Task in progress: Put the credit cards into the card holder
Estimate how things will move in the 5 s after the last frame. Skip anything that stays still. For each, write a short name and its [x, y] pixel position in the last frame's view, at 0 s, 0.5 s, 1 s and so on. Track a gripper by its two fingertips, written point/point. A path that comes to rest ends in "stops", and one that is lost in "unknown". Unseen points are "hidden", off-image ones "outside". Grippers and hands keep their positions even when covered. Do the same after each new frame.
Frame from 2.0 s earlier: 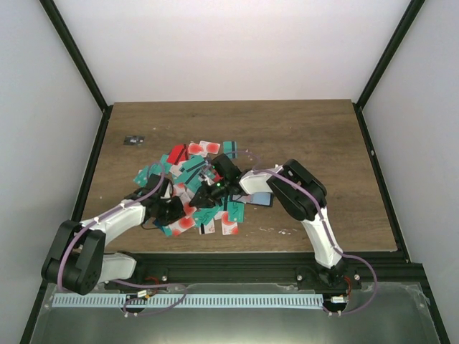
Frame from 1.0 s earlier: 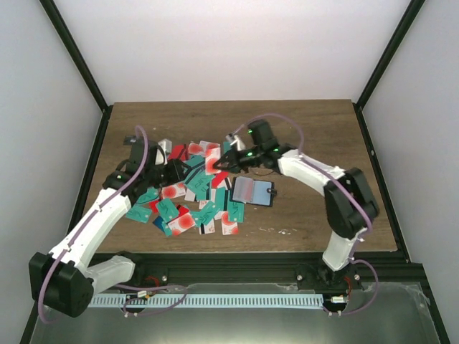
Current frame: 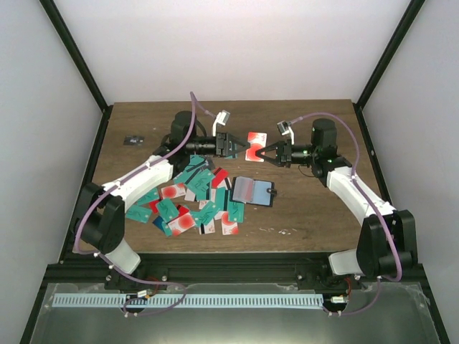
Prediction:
white card with red circles: [256, 147] [256, 146] [254, 162] [250, 183] [248, 190] [248, 190] [249, 190] [252, 189] [249, 189] stops
robot's left gripper: [248, 147]/[250, 146] [251, 147]/[251, 147] [250, 161]/[250, 161] [247, 187]/[248, 187] [243, 189]/[244, 189] [245, 189]/[245, 189] [246, 188]/[247, 188] [248, 187]/[249, 187] [246, 186]/[246, 185] stops
robot's right gripper: [257, 153]/[257, 154] [257, 153]/[257, 154] [261, 161]/[268, 167] [276, 189]/[287, 196] [277, 195]/[288, 203] [275, 195]/[285, 202] [272, 196]/[281, 203] [269, 197]/[276, 203] stops

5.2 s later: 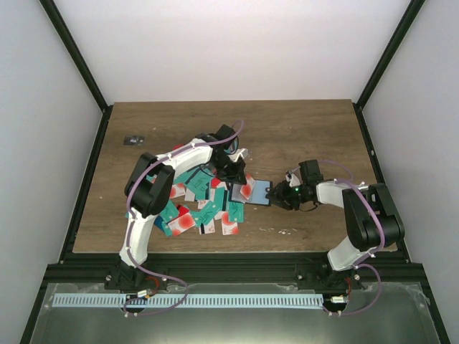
white card with red circles: [247, 186] [247, 188] [246, 188] [247, 189] [252, 189] [254, 188] stops
robot's left gripper: [245, 184]/[245, 184] [244, 185]/[244, 185] [243, 185]/[243, 185] [244, 185]/[244, 185] [248, 186]/[249, 186] [251, 186]/[252, 186] [250, 187]/[250, 187] [249, 185]/[249, 185] [250, 185]/[251, 185] [252, 187]/[254, 187] [248, 193]/[254, 192]

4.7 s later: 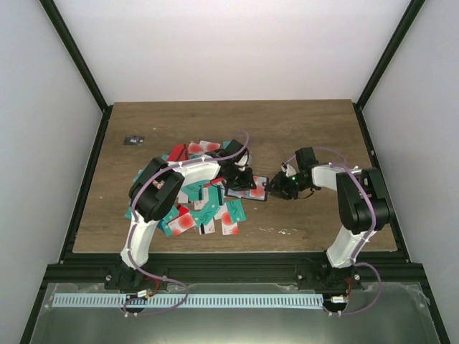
white card with red circles: [258, 187] [255, 189] [255, 189] [255, 189] [254, 189] [252, 187] [250, 186] [242, 186] hidden hidden hidden
robot's left gripper: [251, 189]/[255, 188] [245, 193]/[251, 193] [247, 192]/[247, 192] [246, 194]/[247, 194] [246, 194]/[247, 194] [246, 194]/[247, 194] [243, 187]/[243, 187] [223, 174]/[224, 174] [203, 186]/[204, 186] [193, 188]/[199, 187] [167, 207]/[182, 203]
robot's right gripper: [265, 189]/[271, 193] [266, 193]/[272, 198] [263, 192]/[268, 198] [260, 194]/[265, 199] [258, 193]/[263, 198] [254, 189]/[259, 194] [251, 187]/[256, 191] [240, 184]/[246, 188] [222, 180]/[231, 186] [219, 173]/[227, 178] [221, 195]/[229, 198]

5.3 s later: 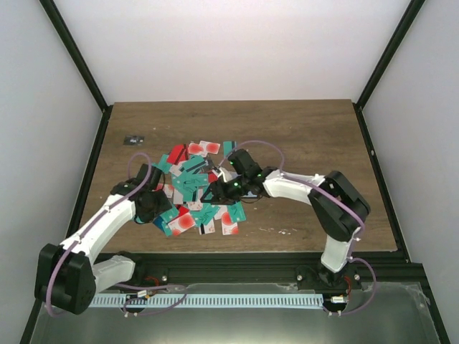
white card with red circles: [181, 224] [181, 224] [181, 225] [179, 226] [177, 227] [177, 229] [179, 236] [185, 240] [190, 242] [192, 243] [200, 240]
teal card: [167, 210] [167, 210] [168, 210] [172, 209] [176, 208] [181, 208] [185, 211] [189, 213] [193, 214] stops
red card with black stripe: [179, 215] [179, 215] [179, 215] [178, 215] [177, 216] [177, 217] [184, 223] [186, 226] [188, 228] [190, 228] [193, 227]
robot's left gripper: [155, 213]/[168, 206] [151, 215]/[157, 210] [159, 212]/[161, 209] [164, 210]/[165, 208] [171, 207]/[172, 206] [175, 209]/[177, 207] [184, 215]/[186, 213] [183, 221]/[185, 219] [183, 222]/[186, 220] [180, 237]/[185, 234] [190, 246]/[198, 243]
robot's right gripper: [201, 201]/[210, 202] [174, 195]/[182, 196] [168, 200]/[176, 201] [172, 204]/[177, 205] [181, 203]/[183, 204] [184, 202]/[185, 203] [181, 212]/[182, 213] [189, 214]/[194, 215] [193, 214]/[200, 215] [210, 234]/[219, 235] [215, 238]/[225, 239]

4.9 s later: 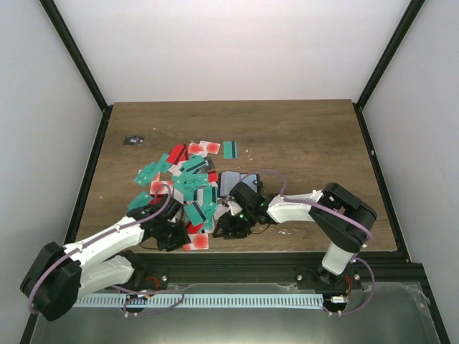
white card with red circles: [196, 242] [210, 235] [213, 234] [212, 235] [212, 238] [214, 240] [216, 240] [219, 237] [223, 231] [240, 182] [248, 164]
robot's left gripper: [183, 246]/[190, 243] [205, 244]/[212, 240] [206, 222]/[217, 220] [208, 226]/[220, 227] [205, 233]/[217, 234] [204, 243]/[215, 243] [206, 244]/[213, 244] [209, 246]/[214, 246] [209, 224]/[219, 225] [209, 171]/[222, 170] [231, 162]/[241, 161]
robot's right gripper: [213, 236]/[223, 238] [215, 238]/[225, 240] [229, 240]/[239, 242] [231, 255]/[243, 261] [219, 250]/[230, 260] [211, 247]/[219, 256] [209, 247]/[216, 255] [211, 249]/[214, 253] [217, 243]/[217, 243] [237, 186]/[237, 186] [249, 175]/[249, 175]

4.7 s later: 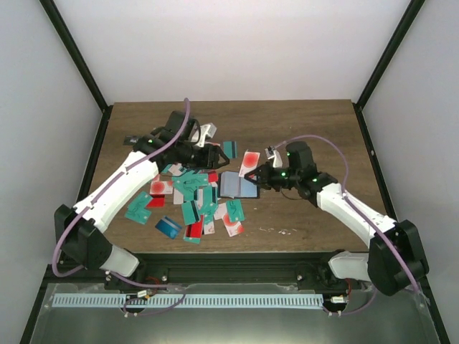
white card with red circles: [249, 164] [247, 163] [245, 162] [242, 161] [236, 175] [235, 182] [235, 183] [236, 185] [239, 183] [242, 183] [244, 183]
robot's left gripper: [217, 163]/[230, 162] [238, 163]/[246, 162] [244, 159]/[245, 158] [240, 158]/[240, 158] [232, 175]/[232, 175] [233, 177]/[234, 177] [234, 178]/[234, 178] [234, 181]/[235, 180] [237, 179]/[238, 179] [241, 177]/[241, 177] [242, 178]/[242, 178]
robot's right gripper: [245, 176]/[246, 177] [247, 176]/[248, 176] [246, 175]/[246, 175] [251, 170]/[257, 174] [259, 181]/[267, 186] [257, 181]/[265, 186] [255, 180]/[263, 184] stops

